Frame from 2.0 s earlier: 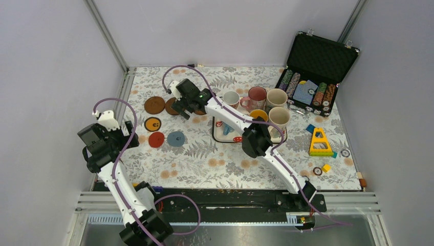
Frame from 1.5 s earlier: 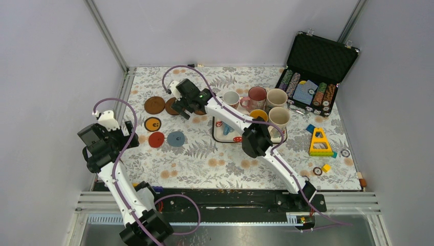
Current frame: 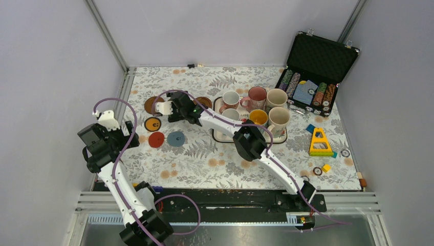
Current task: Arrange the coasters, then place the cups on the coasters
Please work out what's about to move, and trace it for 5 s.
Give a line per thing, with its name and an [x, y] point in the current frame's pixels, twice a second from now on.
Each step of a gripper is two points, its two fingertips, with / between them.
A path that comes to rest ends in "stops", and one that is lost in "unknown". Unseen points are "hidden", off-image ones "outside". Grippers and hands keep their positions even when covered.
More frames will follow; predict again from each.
robot's right gripper: [180, 111]/[179, 94] [184, 108]/[183, 91] [188, 107]/[187, 90] [183, 100]/[187, 84] [180, 101]/[183, 84] [182, 105]/[181, 89] [183, 105]/[180, 89] [183, 105]/[180, 89] [184, 106]/[181, 90] [184, 106]/[181, 90] [183, 101]/[184, 84]

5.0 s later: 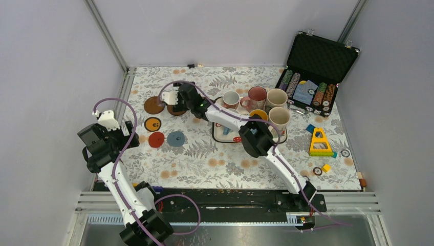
blue round coaster: [176, 139] [176, 139] [176, 139] [175, 138] [175, 137] [175, 137] [175, 137] [175, 137] [174, 139] [181, 140] [190, 139]
robot's left gripper: [116, 139]/[137, 135] [118, 138]/[139, 135] [147, 134]/[165, 143] [164, 132]/[177, 144] [171, 129]/[182, 142] [175, 129]/[184, 142] [173, 125]/[182, 138] [171, 128]/[179, 142] [168, 133]/[175, 146] [174, 134]/[179, 145] [191, 130]/[195, 143]
robot's right gripper: [184, 100]/[185, 83] [226, 111]/[233, 89] [266, 163]/[273, 140] [262, 163]/[270, 143] stops

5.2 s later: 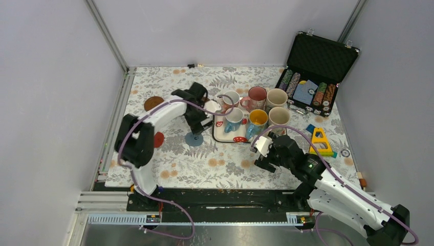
robot's left gripper: [192, 119]/[199, 134] [186, 131]/[192, 139] [186, 137]/[193, 143] [191, 133]/[199, 141] [184, 122]/[197, 134] [152, 124]/[169, 133] [144, 131]/[161, 139] [149, 130]/[165, 137] [151, 131]/[166, 137] [154, 135]/[168, 142] [165, 136]/[178, 144]

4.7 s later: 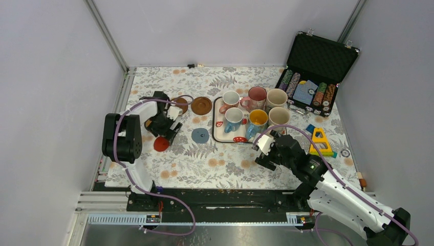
robot's left gripper: [158, 136]/[171, 144] [173, 135]/[185, 145] [174, 127]/[187, 138] [156, 135]/[171, 143] [156, 142]/[171, 149] [156, 142]/[170, 149] [156, 142]/[171, 150] [156, 142]/[171, 150] [156, 135]/[173, 142] [158, 142]/[174, 149] [159, 142]/[174, 148]

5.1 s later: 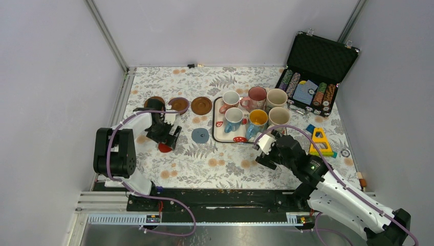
red round coaster: [166, 145] [166, 145] [172, 147] [174, 147] [174, 147] [175, 146] [172, 141] hidden hidden hidden hidden
robot's left gripper: [160, 142]/[175, 148] [160, 141]/[175, 148] [170, 140]/[184, 147] [166, 131]/[178, 145] [170, 145]/[176, 163] [171, 141]/[177, 158] [170, 129]/[177, 146] [171, 125]/[179, 143] [167, 131]/[174, 148] [167, 120]/[178, 134] [165, 125]/[176, 140]

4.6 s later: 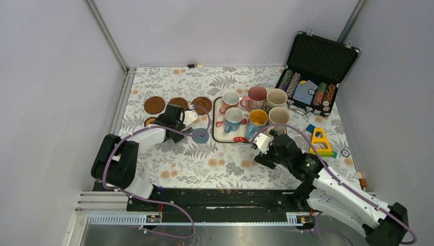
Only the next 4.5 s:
red round coaster: hidden hidden [170, 131] [170, 131] [172, 131] [178, 132] stops
robot's left gripper: [167, 120]/[178, 134] [162, 127]/[173, 141] [161, 126]/[176, 133] [161, 130]/[177, 134] [164, 130]/[180, 134] [168, 130]/[183, 136] [179, 119]/[193, 127] [174, 125]/[187, 132] [171, 131]/[183, 138] [170, 125]/[185, 134]

